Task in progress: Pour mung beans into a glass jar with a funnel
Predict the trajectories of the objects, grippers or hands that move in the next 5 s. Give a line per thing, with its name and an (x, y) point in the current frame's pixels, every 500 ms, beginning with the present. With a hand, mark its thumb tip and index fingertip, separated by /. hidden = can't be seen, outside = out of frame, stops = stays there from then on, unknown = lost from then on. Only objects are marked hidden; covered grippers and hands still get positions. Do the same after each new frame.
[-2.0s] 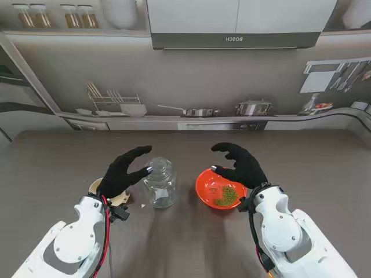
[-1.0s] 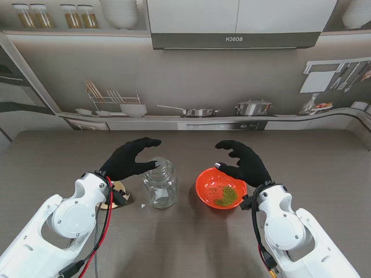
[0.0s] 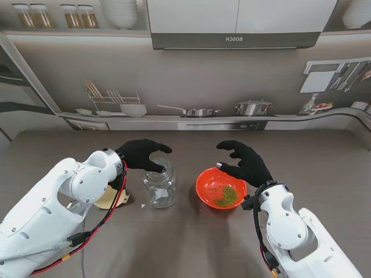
left black-gloved robot hand: (165, 170)/(172, 151) (164, 175)/(172, 158) (163, 176)/(171, 159) (163, 176)/(170, 159) (163, 176)/(169, 159) (164, 176)/(169, 159) (165, 177)/(168, 159) (166, 177)/(166, 159) stops

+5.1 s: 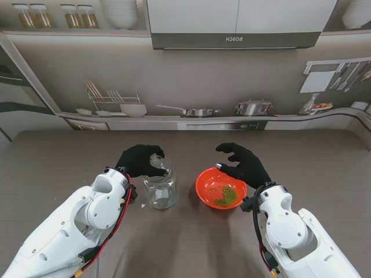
clear glass jar lid: (158, 167) (156, 165) (149, 161) (130, 157) (100, 160) (73, 179) (66, 198) (67, 213) (68, 214) stops
left black-gloved robot hand: (167, 173)/(163, 156) (163, 172)/(160, 155) (158, 166)/(153, 150) (140, 160)/(133, 144) (111, 163)/(102, 147) (86, 179)/(75, 164) (80, 198)/(68, 184) (81, 211)/(69, 198) (81, 212)/(70, 200) stops

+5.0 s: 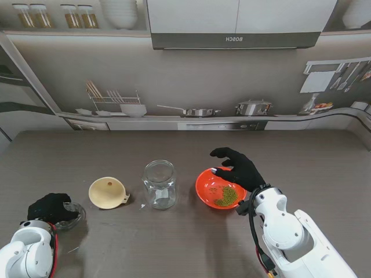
cream plastic funnel: (108, 193) (108, 193) (108, 193) (108, 193) (108, 193) (108, 193) (108, 193) (107, 192) (107, 188) (114, 174) (127, 163)
left black-gloved robot hand: (80, 214)/(71, 202) (81, 210)/(70, 196) (83, 203)/(74, 182) (100, 185)/(91, 158) (111, 182)/(107, 156) (111, 183)/(107, 159) (110, 186)/(107, 164) (108, 182)/(106, 170) (106, 178)/(106, 169) (113, 167)/(109, 155) (127, 159)/(121, 144)

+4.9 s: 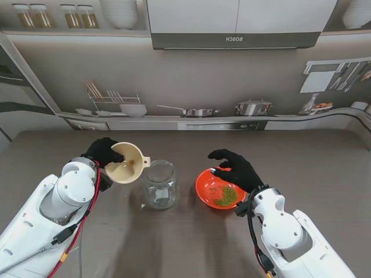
cream plastic funnel: (125, 163) (139, 162) (149, 167) (155, 166) (160, 161) (160, 158) (159, 159) (159, 164) stops
left black-gloved robot hand: (125, 159)/(118, 144) (140, 159)/(133, 143) (150, 164)/(146, 147) (154, 164)/(149, 147) (156, 164)/(148, 147) (155, 164)/(145, 147) (154, 166)/(144, 148) (155, 165)/(146, 149) (154, 165)/(146, 148) (152, 164)/(147, 148) (148, 165)/(146, 150)

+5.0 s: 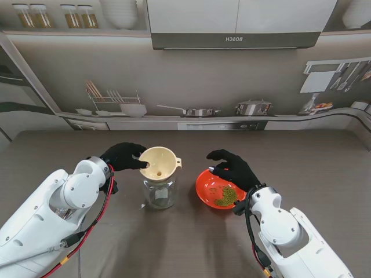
left black-gloved robot hand: (148, 165)/(146, 150) (149, 158)/(146, 141) (151, 154)/(148, 133) (157, 165)/(156, 142) (155, 174)/(158, 149) (153, 175)/(154, 150) (151, 174)/(152, 149) (152, 174)/(153, 149) (153, 174)/(155, 149) stops
right black-gloved robot hand: (209, 169)/(207, 157) (208, 169)/(206, 158) (207, 169)/(205, 158) (208, 170)/(206, 157) (210, 170)/(209, 155) (211, 169)/(211, 154) (215, 174)/(216, 158) (219, 178)/(219, 163) (219, 177)/(219, 163) (218, 178)/(217, 165) (218, 179)/(216, 166)

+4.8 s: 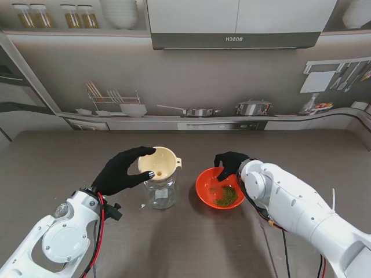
red bowl of mung beans: (221, 188) (221, 188) (221, 188) (220, 191) (214, 191) (212, 190) (209, 188) (209, 179) (210, 158) (207, 140) (194, 131)
left black-gloved robot hand: (154, 174)/(155, 150) (155, 175)/(157, 151) (155, 175)/(158, 151) (155, 174)/(158, 151) (155, 173)/(157, 152) (154, 172)/(156, 153) (154, 171)/(155, 153) (150, 169)/(151, 151) stops
right black-gloved robot hand: (217, 179)/(216, 166) (219, 179)/(217, 166) (221, 181)/(217, 166) (221, 185)/(216, 167) (220, 182)/(216, 168) (219, 180)/(218, 167) (219, 177)/(220, 164) (219, 171)/(222, 158) (222, 152)/(226, 139) (221, 134)/(225, 121) (208, 123)/(214, 110)

